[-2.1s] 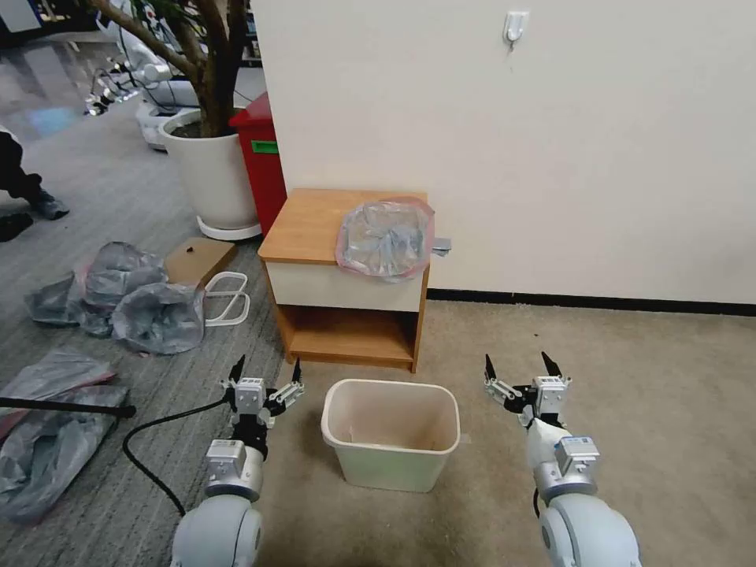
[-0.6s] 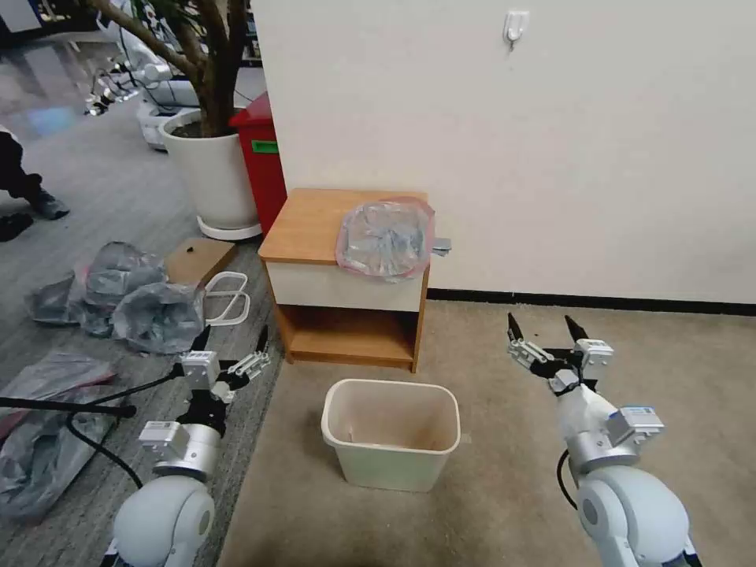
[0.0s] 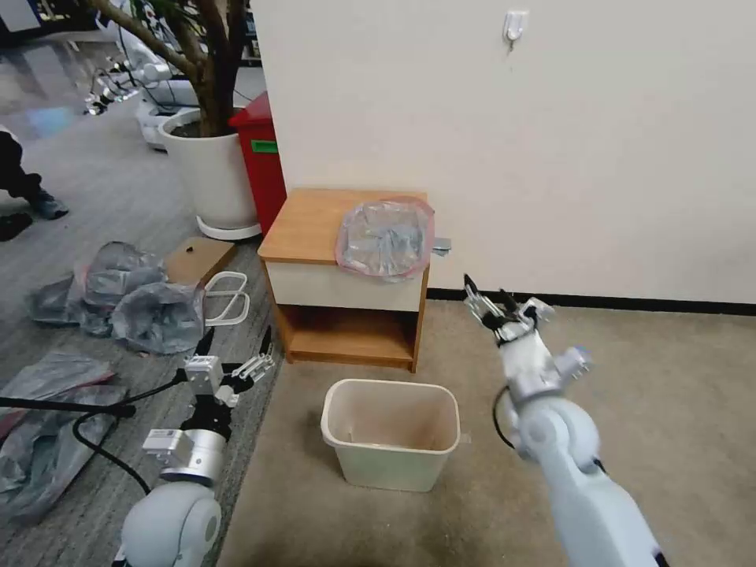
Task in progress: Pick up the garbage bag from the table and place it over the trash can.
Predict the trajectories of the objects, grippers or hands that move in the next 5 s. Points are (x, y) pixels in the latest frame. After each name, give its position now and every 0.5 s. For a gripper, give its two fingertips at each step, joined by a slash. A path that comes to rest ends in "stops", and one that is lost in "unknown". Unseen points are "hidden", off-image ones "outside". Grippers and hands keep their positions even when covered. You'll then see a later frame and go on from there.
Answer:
gray plastic garbage bag: (386, 239) (386, 239) (386, 239) (385, 239) (382, 238) (370, 264) (351, 309) (340, 400) stops
left gripper: (214, 327)/(269, 326) (204, 334)/(261, 333) (207, 345)/(262, 343) (217, 350)/(270, 346) (219, 350)/(272, 347) (193, 350)/(248, 344) (149, 350)/(208, 338) (157, 353)/(214, 340) (184, 348)/(240, 340) (220, 339)/(273, 337) (260, 337)/(309, 340)
right gripper: (465, 274)/(501, 289) (443, 241)/(478, 272) (433, 239)/(464, 266) (431, 236)/(456, 259) (433, 237)/(443, 247) (423, 261)/(429, 267) (408, 301)/(413, 306) (397, 393)/(403, 397) (396, 402)/(402, 405) (410, 387)/(437, 400) (436, 369)/(481, 391)

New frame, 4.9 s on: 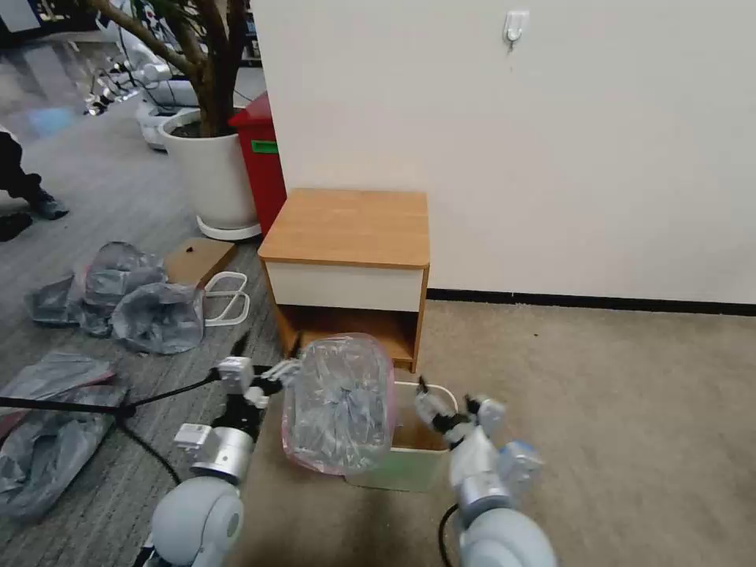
gray plastic garbage bag: (339, 404) (340, 404) (348, 404) (357, 405) (358, 406) (361, 407) (365, 406) (365, 402) (357, 398) (353, 382) (358, 385)
cream trash can: (391, 432) (391, 432) (391, 432) (391, 432) (391, 432) (391, 432) (391, 432) (390, 430) (387, 423) (387, 395) (395, 393)
left gripper: (249, 332)/(300, 334) (302, 359)/(343, 365) (312, 379)/(344, 388) (314, 389)/(345, 397) (312, 388)/(347, 395) (324, 388)/(358, 395) (330, 393)/(357, 399) (331, 394)/(352, 399) (330, 390)/(340, 394) (328, 371)/(332, 373) (332, 369)/(335, 372)
right gripper: (421, 376)/(465, 396) (499, 341)/(545, 370) (515, 345)/(561, 375) (521, 349)/(568, 379) (524, 357)/(572, 386) (527, 364)/(576, 393) (537, 370)/(587, 399) (534, 369)/(584, 397) (531, 366)/(582, 393) (439, 371)/(494, 366) (356, 384)/(405, 376)

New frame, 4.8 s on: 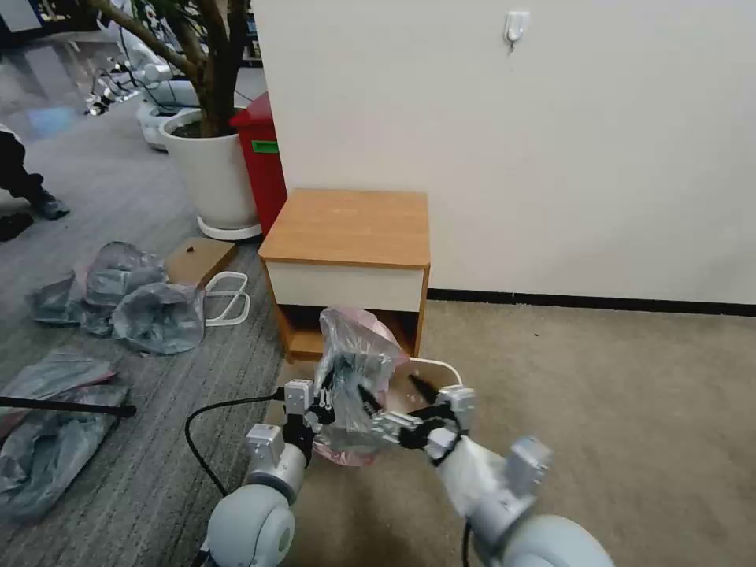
gray plastic garbage bag: (358, 385) (359, 385) (360, 385) (360, 384) (370, 376) (382, 367) (386, 364) (385, 366) (382, 365) (376, 358) (369, 352)
cream trash can: (393, 393) (396, 391) (397, 391) (395, 390) (394, 393) (394, 398) (392, 395) (390, 388) (386, 380) (379, 370) (372, 360)
left gripper: (331, 370)/(334, 372) (333, 369)/(336, 371) (332, 368)/(336, 370) (330, 367)/(334, 370) (328, 369)/(331, 371) (326, 371)/(329, 374) (323, 370)/(327, 372) (321, 366)/(324, 368) (316, 363)/(320, 365) (310, 359)/(314, 362) (304, 356)/(307, 359)
right gripper: (358, 385)/(409, 374) (354, 381)/(399, 378) (360, 376)/(393, 377) (370, 373)/(380, 374) (400, 360)/(404, 359) (434, 342)/(439, 341) (450, 339)/(464, 336) (455, 346)/(482, 339) (456, 347)/(497, 346) (454, 339)/(506, 356) (452, 331)/(514, 366)

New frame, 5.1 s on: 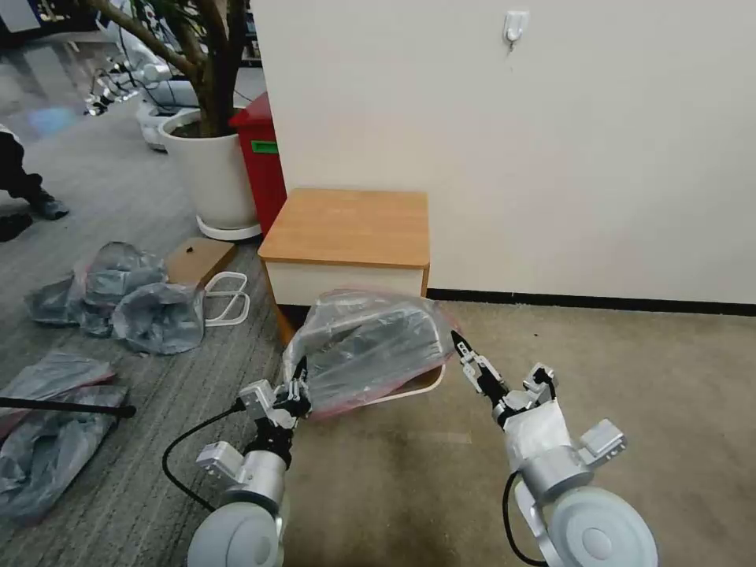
gray plastic garbage bag: (367, 351) (367, 351) (367, 350) (366, 350) (368, 350) (377, 357) (385, 365) (384, 368) (383, 370) (384, 375) (385, 378)
cream trash can: (371, 358) (371, 358) (371, 357) (371, 356) (369, 352) (377, 359) (385, 367) (384, 370) (383, 373) (383, 378) (383, 379)
left gripper: (302, 356)/(306, 358) (304, 357)/(307, 359) (304, 358)/(307, 360) (304, 358)/(307, 360) (304, 354)/(307, 356) (317, 366)/(321, 368) (329, 378)/(332, 381) (324, 376)/(327, 379) stops
right gripper: (451, 330)/(516, 369) (443, 330)/(503, 367) (445, 337)/(500, 367) (446, 335)/(505, 367) (451, 346)/(510, 378) (462, 341)/(514, 373) (469, 333)/(516, 361) (465, 340)/(514, 355) (462, 347)/(512, 350) (456, 345)/(506, 339) (454, 341)/(496, 334)

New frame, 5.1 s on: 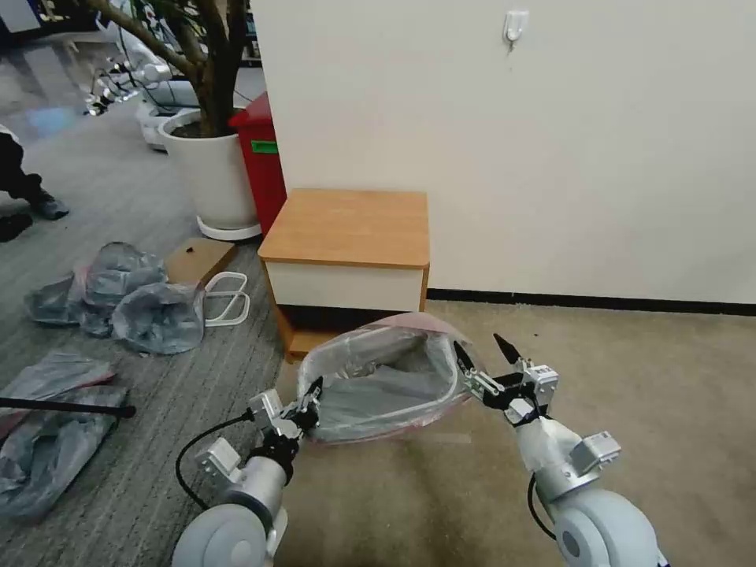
gray plastic garbage bag: (385, 378) (390, 385) (393, 389) (401, 390) (407, 393) (398, 390) (383, 386) (379, 399) (380, 412) (396, 423) (408, 435)
cream trash can: (383, 379) (387, 386) (393, 389) (403, 389) (409, 391) (399, 387) (383, 384) (379, 397) (381, 411) (397, 422) (409, 434)
left gripper: (320, 376)/(324, 378) (324, 379)/(327, 382) (329, 381)/(333, 383) (339, 375)/(342, 377) (343, 365)/(347, 368) (334, 365)/(337, 368) (319, 369)/(322, 372) (315, 375)/(318, 377) (319, 383)/(323, 385) (337, 392)/(340, 395) (351, 403)/(355, 405)
right gripper: (454, 340)/(494, 333) (459, 348)/(470, 339) (469, 352)/(473, 345) (474, 366)/(477, 363) (477, 397)/(481, 395) (471, 397)/(483, 391) (465, 364)/(496, 352) (475, 321)/(521, 306) (435, 345)/(465, 332) (400, 405)/(405, 404) (394, 418)/(397, 416)

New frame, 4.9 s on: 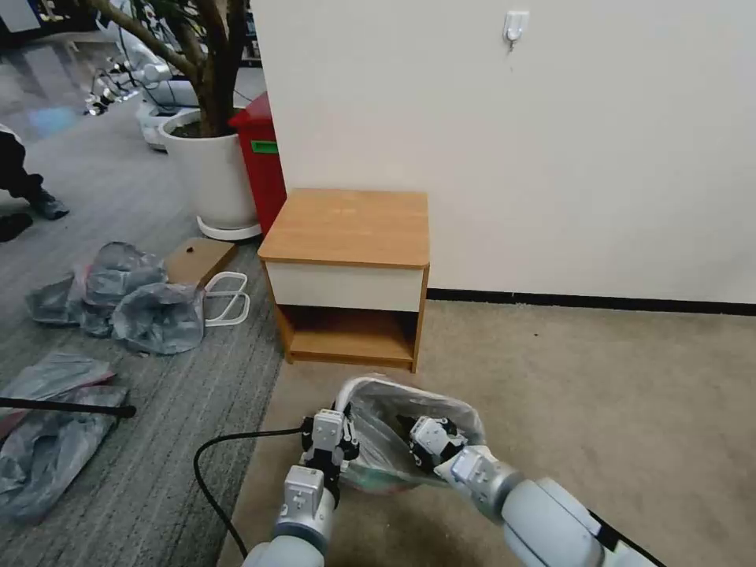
gray plastic garbage bag: (405, 434) (421, 443) (406, 433) (392, 424) (391, 444) (391, 451) (394, 453) (396, 450) stops
cream trash can: (406, 432) (422, 442) (407, 432) (392, 422) (391, 442) (391, 449) (394, 450) stops
left gripper: (347, 402)/(351, 404) (367, 409)/(371, 411) (350, 403)/(354, 405) (333, 397)/(337, 399) (332, 419)/(335, 422) (332, 423)/(337, 425) (322, 420)/(351, 426) (304, 407)/(351, 412) (282, 389)/(335, 392) (261, 372)/(314, 375) (248, 361)/(301, 365)
right gripper: (396, 416)/(399, 413) (385, 426)/(389, 424) (409, 390)/(413, 388) (433, 353)/(438, 352) (430, 359)/(461, 350) (416, 382)/(467, 361) (408, 387)/(459, 365) (418, 382)/(470, 365) (439, 380)/(493, 369) (460, 382)/(515, 377) (472, 384)/(528, 382)

